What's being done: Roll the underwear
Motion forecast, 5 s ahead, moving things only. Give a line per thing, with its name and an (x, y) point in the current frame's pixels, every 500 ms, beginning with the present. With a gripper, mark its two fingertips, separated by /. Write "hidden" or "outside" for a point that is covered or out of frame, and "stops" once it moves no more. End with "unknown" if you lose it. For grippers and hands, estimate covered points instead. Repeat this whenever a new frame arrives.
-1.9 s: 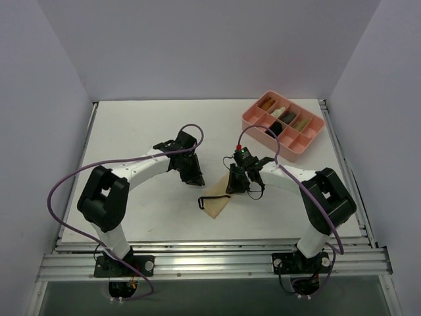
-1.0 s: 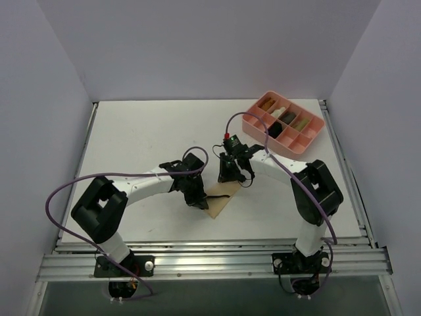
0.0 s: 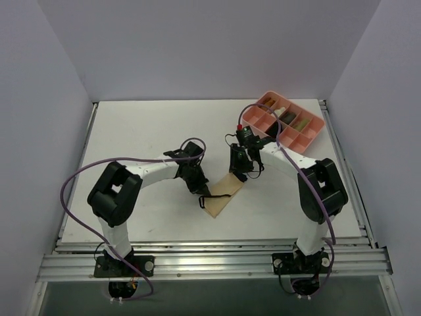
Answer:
beige underwear with dark trim: (222, 194) (223, 188) (215, 174) (214, 174) (210, 180) (207, 185) (203, 190) (204, 190) (205, 190) (199, 184) (199, 183)
robot's left gripper: (210, 193)/(210, 193) (208, 188)/(208, 188) (198, 157)/(200, 157) (191, 187)/(191, 187) (180, 186)/(186, 182) (185, 206)/(194, 198) (191, 213)/(200, 205) (195, 216)/(202, 209) (201, 213)/(201, 213) (191, 201)/(191, 201) (191, 201)/(191, 201)
robot's right gripper: (230, 171)/(237, 172) (232, 169)/(243, 170) (236, 154)/(241, 154) (235, 165)/(238, 166) (221, 203)/(224, 202) (217, 204)/(221, 204) (211, 207)/(215, 206) (212, 207)/(216, 206) (216, 203)/(221, 202) (200, 204)/(209, 195) (194, 210)/(201, 198)

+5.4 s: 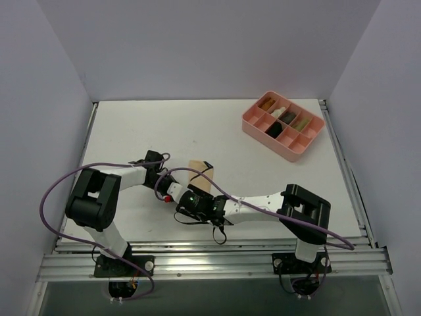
beige underwear with dark trim: (199, 182) (199, 182) (199, 181) (199, 181) (200, 181) (205, 189) (200, 192) stops
robot's left gripper: (192, 200)/(192, 200) (191, 201)/(191, 201) (191, 200)/(191, 200) (192, 199)/(192, 199) (189, 197)/(191, 195) (180, 196)/(185, 192) (173, 202)/(179, 197) (176, 199)/(181, 194) (182, 199)/(188, 194) (185, 203)/(189, 200) (189, 203)/(189, 202)
robot's right gripper: (194, 207)/(199, 196) (195, 203)/(197, 198) (193, 205)/(196, 199) (195, 205)/(198, 198) (199, 202)/(200, 200) (201, 216)/(202, 214) (194, 215)/(196, 213) (193, 211)/(194, 210) stops

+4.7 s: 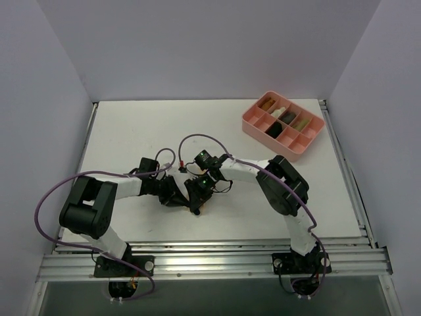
beige underwear with dark trim: (199, 192) (199, 192) (198, 190) (196, 188) (195, 186) (193, 185) (191, 184) stops
robot's left gripper: (187, 203)/(188, 202) (189, 202)/(190, 202) (191, 201)/(191, 201) (191, 200)/(191, 200) (172, 190)/(178, 184) (173, 200)/(181, 192) (173, 204)/(181, 195) (172, 199)/(178, 191) (173, 198)/(179, 190) (176, 196)/(178, 193) (178, 195)/(178, 194)
robot's right gripper: (191, 210)/(193, 209) (192, 210)/(196, 208) (193, 211)/(198, 206) (198, 205)/(200, 204) (192, 203)/(193, 202) (186, 202)/(188, 202) (183, 201)/(184, 200) (181, 199)/(182, 199) (180, 199)/(181, 198) (179, 198)/(181, 198) (181, 196)/(185, 196)

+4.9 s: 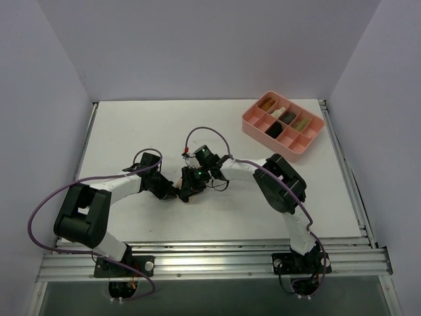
robot's left gripper: (178, 195)/(178, 194) (177, 195)/(178, 194) (178, 194)/(179, 194) (181, 194)/(181, 194) (182, 195)/(182, 195) (182, 196)/(182, 195) (182, 196)/(182, 196) (182, 197)/(182, 196) (175, 194)/(181, 188) (170, 187)/(177, 181) (172, 189)/(180, 183)
robot's right gripper: (180, 197)/(183, 196) (184, 196)/(186, 196) (188, 192)/(193, 191) (181, 196)/(187, 190) (182, 199)/(188, 190) (185, 204)/(189, 195) (186, 204)/(189, 196) (187, 201)/(188, 199) (185, 199)/(186, 198) stops

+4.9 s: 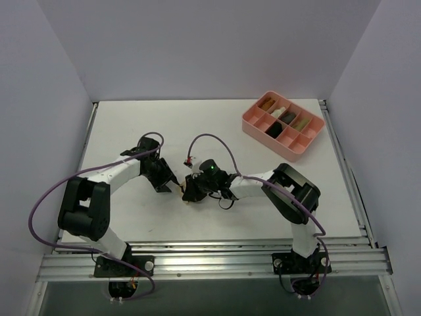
robot's left gripper: (171, 190)/(178, 184) (177, 190)/(184, 184) (177, 191)/(185, 186) (177, 192)/(185, 187) (184, 193)/(184, 193) (185, 195)/(185, 195) (186, 196)/(186, 196) (185, 197)/(185, 197) (184, 198)/(185, 198) (176, 191)/(185, 187) (175, 187)/(185, 182)
robot's right gripper: (183, 199)/(185, 198) (184, 199)/(185, 198) (185, 198)/(186, 197) (186, 198)/(187, 197) (186, 198)/(190, 196) (194, 206)/(200, 200) (188, 203)/(195, 195) (186, 205)/(191, 198) (188, 202)/(189, 200) (190, 201)/(192, 200) (194, 201)/(195, 200)

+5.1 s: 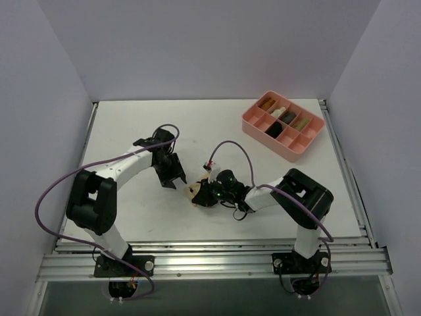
robot's left gripper: (176, 187)/(185, 182) (185, 190)/(195, 186) (184, 193)/(194, 189) (184, 196)/(193, 192) (184, 196)/(193, 192) (190, 193)/(193, 192) (191, 193)/(192, 193) (191, 194)/(192, 193) (191, 196)/(192, 196) (191, 197)/(192, 197) (182, 194)/(189, 190)
robot's right gripper: (194, 200)/(195, 200) (194, 200)/(196, 200) (195, 200)/(197, 199) (195, 200)/(197, 199) (195, 200)/(197, 199) (195, 200)/(197, 199) (205, 200)/(211, 198) (190, 204)/(198, 197) (192, 203)/(199, 195) (194, 202)/(196, 200) (194, 202)/(197, 200)

